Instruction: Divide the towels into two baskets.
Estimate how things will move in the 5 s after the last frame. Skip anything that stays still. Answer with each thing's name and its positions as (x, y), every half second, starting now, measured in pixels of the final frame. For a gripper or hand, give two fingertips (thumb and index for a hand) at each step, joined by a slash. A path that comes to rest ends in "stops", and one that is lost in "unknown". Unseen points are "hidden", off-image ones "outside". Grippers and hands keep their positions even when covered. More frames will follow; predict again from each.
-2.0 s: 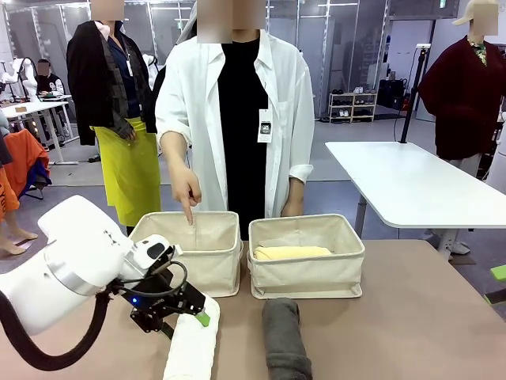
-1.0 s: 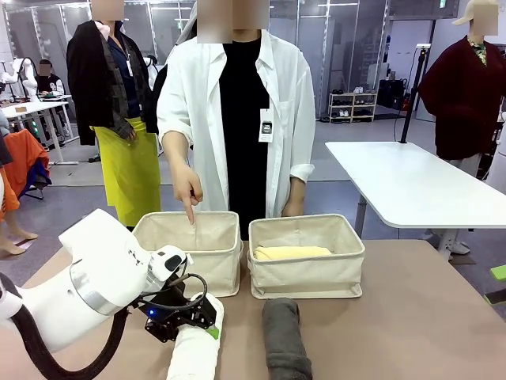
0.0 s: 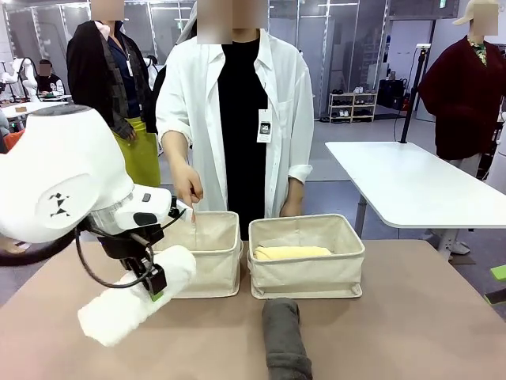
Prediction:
white rolled towel: (138, 295) (141, 287) (153, 242) (165, 221) (174, 231) (181, 240) (183, 244) (185, 247) stops
hand on the left: (197, 202)/(194, 222) (197, 203)/(194, 223) (198, 203)/(195, 223) (198, 208)/(194, 225) (198, 215)/(192, 229) (197, 221)/(190, 231) (197, 221)/(190, 231) (196, 220)/(189, 230) (195, 220)/(189, 230) (196, 219)/(189, 230) (200, 219)/(193, 230)
robot's left gripper: (160, 297)/(150, 289) (160, 297)/(154, 286) (160, 249)/(163, 234) (182, 223)/(187, 212) (189, 237)/(196, 221) (182, 245)/(190, 225) (182, 238)/(187, 213) (186, 245)/(194, 221) (186, 242)/(192, 218) (139, 213)/(145, 196) (19, 226)/(29, 226)

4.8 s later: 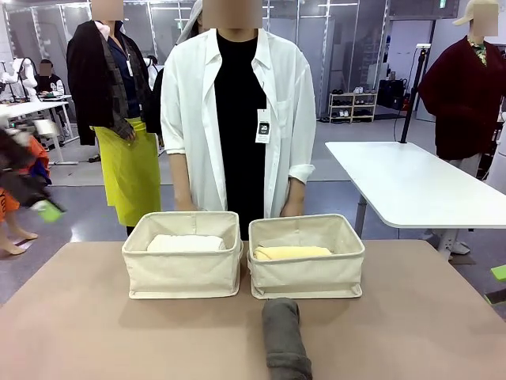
hand on the left: (197, 219)/(190, 230) (206, 218)/(199, 230) (215, 216)/(208, 229) (223, 215)/(217, 227) (222, 214)/(215, 227) (221, 213)/(214, 226) (215, 213)/(208, 226) (204, 215)/(198, 228) (195, 217)/(189, 229) (191, 217)/(185, 230) (192, 218)/(185, 230)
hand on the right: (281, 222)/(286, 234) (286, 222)/(292, 234) (288, 209)/(291, 220) (287, 187)/(286, 197) (287, 195)/(290, 209) (288, 203)/(295, 221) (288, 208)/(298, 229) (289, 209)/(299, 229) (285, 210)/(297, 229) stops
robot's left gripper: (67, 218)/(74, 210) outside outside outside stops
robot's right gripper: (490, 299)/(494, 276) (490, 299)/(494, 276) (490, 299)/(494, 276) (489, 299)/(494, 276) (485, 297)/(489, 274) (421, 283)/(406, 261) (363, 292)/(336, 274) (327, 310)/(294, 296) (307, 324)/(271, 314) (294, 333)/(258, 326) (282, 347)/(274, 347)

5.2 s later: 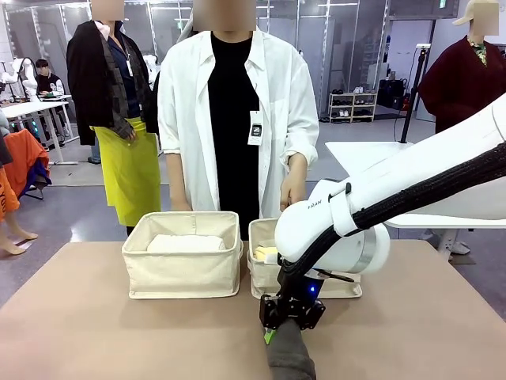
dark gray rolled towel: (289, 344) (311, 310) (333, 279) (351, 257) (352, 242) (320, 224) (306, 225) (299, 233) (293, 237) (291, 245) (291, 245)
hand on the right: (283, 210)/(294, 230) (284, 211)/(295, 230) (285, 212)/(296, 230) (285, 212)/(296, 230) (284, 212)/(294, 230) (280, 213)/(289, 229) (278, 217)/(285, 231) (275, 220)/(282, 233) (273, 222)/(279, 234) stops
robot's right gripper: (285, 346)/(270, 345) (295, 328)/(278, 328) (322, 267)/(312, 277) (339, 250)/(346, 263) (338, 252)/(342, 265) (308, 226)/(312, 237) (294, 225)/(297, 235) (291, 221)/(298, 239) (293, 215)/(300, 236) stops

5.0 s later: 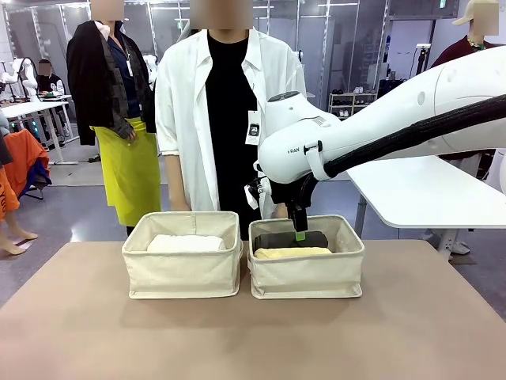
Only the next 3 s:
robot's right gripper: (292, 217)/(299, 237) (296, 207)/(303, 228) (328, 205)/(328, 220) (392, 245)/(390, 244) (471, 277)/(478, 257) (488, 283)/(498, 259) (493, 281)/(504, 257)

